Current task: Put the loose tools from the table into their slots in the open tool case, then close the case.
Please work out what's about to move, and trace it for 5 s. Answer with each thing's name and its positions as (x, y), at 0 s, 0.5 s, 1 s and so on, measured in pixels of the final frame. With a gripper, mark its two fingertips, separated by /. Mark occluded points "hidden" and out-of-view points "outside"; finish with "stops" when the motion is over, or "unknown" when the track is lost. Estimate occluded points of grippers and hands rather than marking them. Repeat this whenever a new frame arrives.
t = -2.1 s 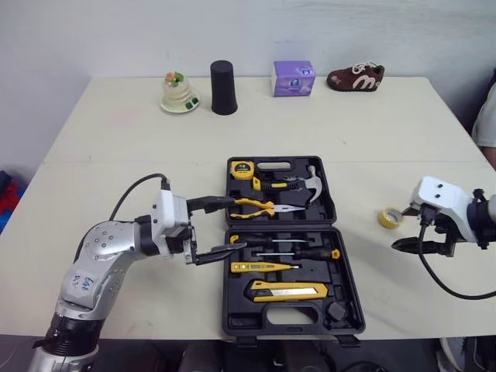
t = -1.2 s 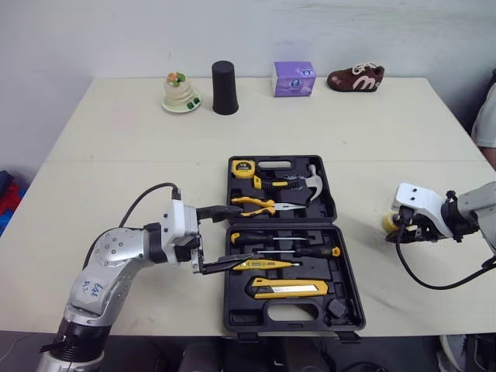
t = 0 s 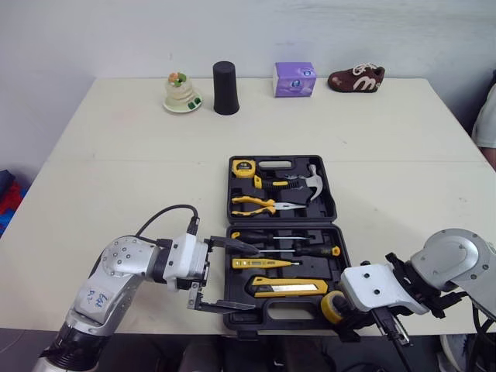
yellow tape roll: (336, 307) (340, 304) (340, 305) (340, 305) (340, 305) (339, 303) (335, 297) (332, 293) stops
black plastic tool case: (288, 249) (288, 249) (288, 249) (288, 249) (288, 249) (288, 247) (286, 240) (284, 236) stops
left gripper: (260, 251)/(256, 307) (259, 250)/(255, 306) (258, 247)/(256, 300) (238, 234)/(240, 276) (217, 220)/(222, 250) (208, 212)/(214, 231) (222, 212)/(224, 223) (220, 205)/(225, 215) (220, 191)/(226, 199) (235, 190)/(237, 189) (236, 195)/(240, 189)
right gripper: (333, 300)/(332, 325) (339, 299)/(345, 327) (339, 301)/(359, 337) (345, 280)/(358, 306) (352, 258)/(356, 272) (352, 239)/(351, 244) (339, 225)/(340, 231) (336, 214)/(334, 225) (342, 201)/(337, 210) (331, 193)/(329, 192) (324, 199)/(321, 193)

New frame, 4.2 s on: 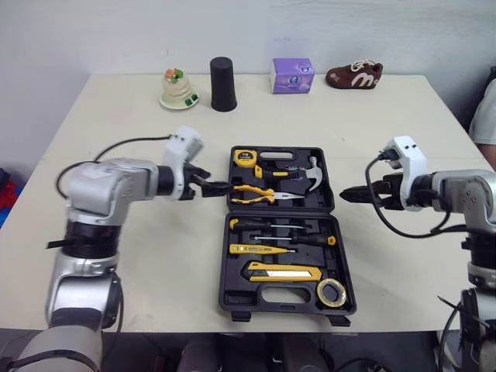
yellow tape roll: (332, 293) (332, 293) (331, 290) (333, 272) (333, 253) (324, 258) hidden hidden hidden hidden hidden
black plastic tool case: (284, 236) (284, 234) (283, 232) (288, 206) (294, 190) (285, 227) (284, 229) (284, 229) (289, 225) (293, 224) (294, 225)
left gripper: (233, 185)/(234, 189) (237, 195)/(240, 188) (236, 195)/(239, 187) (236, 179)/(238, 171) (235, 166)/(235, 165) (203, 186)/(215, 202) (217, 182)/(225, 194) (237, 177)/(239, 182) (231, 195)/(231, 199) (245, 199)/(246, 204) (311, 189)/(313, 194)
right gripper: (341, 192)/(339, 195) (323, 195)/(320, 190) (325, 194)/(322, 187) (330, 176)/(330, 167) (340, 168)/(337, 165) (368, 201)/(352, 217) (351, 236)/(342, 247) (329, 270)/(328, 276) (338, 244)/(336, 250) (354, 229)/(352, 233) (366, 231)/(363, 235)

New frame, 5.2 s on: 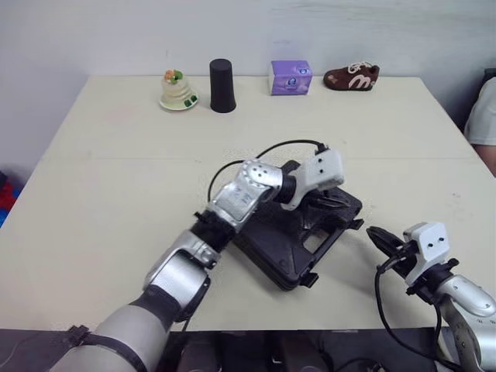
black plastic tool case: (291, 225) (291, 225) (281, 226) (288, 227) stops
left gripper: (347, 202)/(348, 206) (353, 208)/(352, 212) (342, 207)/(340, 212) (332, 215)/(331, 220) (315, 240)/(313, 245) (297, 265)/(295, 270) (297, 262)/(295, 267) (296, 259)/(294, 263) (294, 259)/(293, 264) stops
right gripper: (369, 226)/(366, 230) (357, 222)/(355, 226) (345, 221)/(342, 225) (337, 216)/(335, 220) (324, 247)/(321, 251) (310, 278)/(308, 282) (304, 281)/(302, 285) (303, 275)/(301, 280) (303, 276)/(301, 281) (303, 277)/(301, 283) (309, 274)/(307, 280)

